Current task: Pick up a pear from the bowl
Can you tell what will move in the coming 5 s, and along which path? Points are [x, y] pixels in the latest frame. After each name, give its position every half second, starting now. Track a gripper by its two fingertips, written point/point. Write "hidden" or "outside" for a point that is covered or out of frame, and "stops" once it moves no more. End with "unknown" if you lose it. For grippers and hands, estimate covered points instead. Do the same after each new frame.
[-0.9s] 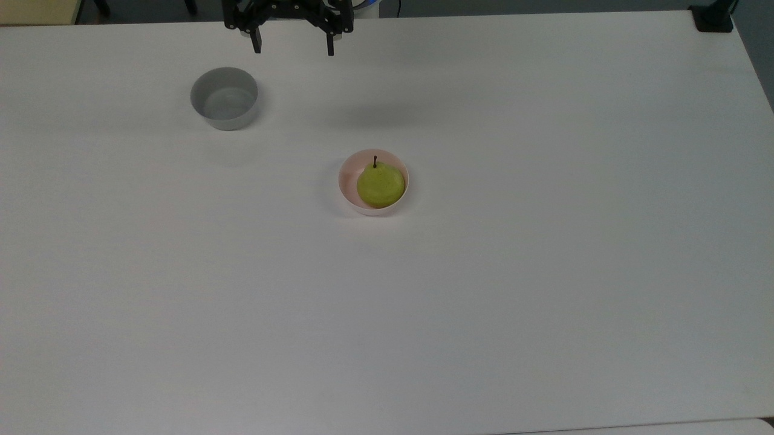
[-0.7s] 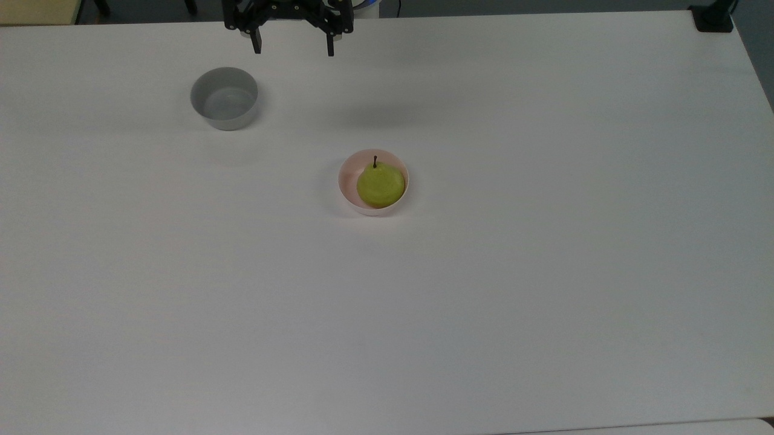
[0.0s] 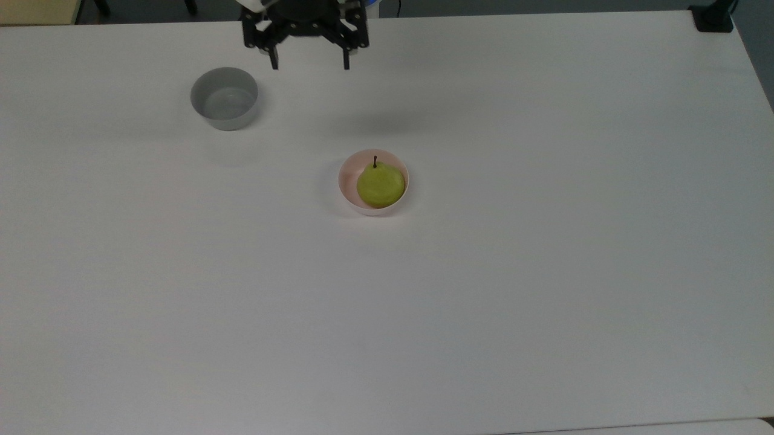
green pear: [380, 185] [380, 185] [380, 185] [380, 185] [379, 185] [380, 185] [384, 175] [383, 144] [330, 134] [259, 163] [245, 205]
gripper: [281, 67]/[345, 66] [316, 116]/[375, 110] [340, 158]/[395, 151] [355, 182]/[406, 173] [363, 187]/[404, 179] [364, 187]/[403, 180] [369, 180]/[409, 172] [365, 144]/[409, 136] [315, 128]/[362, 124] [220, 151]/[268, 150] [227, 207]/[270, 206]

